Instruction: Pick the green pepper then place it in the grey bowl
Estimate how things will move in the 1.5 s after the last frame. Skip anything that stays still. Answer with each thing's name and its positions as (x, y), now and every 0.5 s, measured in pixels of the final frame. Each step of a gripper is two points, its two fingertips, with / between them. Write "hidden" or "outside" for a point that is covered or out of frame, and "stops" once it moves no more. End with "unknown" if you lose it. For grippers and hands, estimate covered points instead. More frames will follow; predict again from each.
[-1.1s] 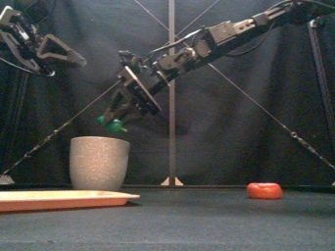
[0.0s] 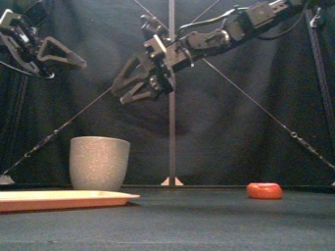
robot's right gripper: (113, 82)/(124, 96) (173, 52)/(172, 72) (195, 47)/(191, 68) (198, 42)/(193, 64)

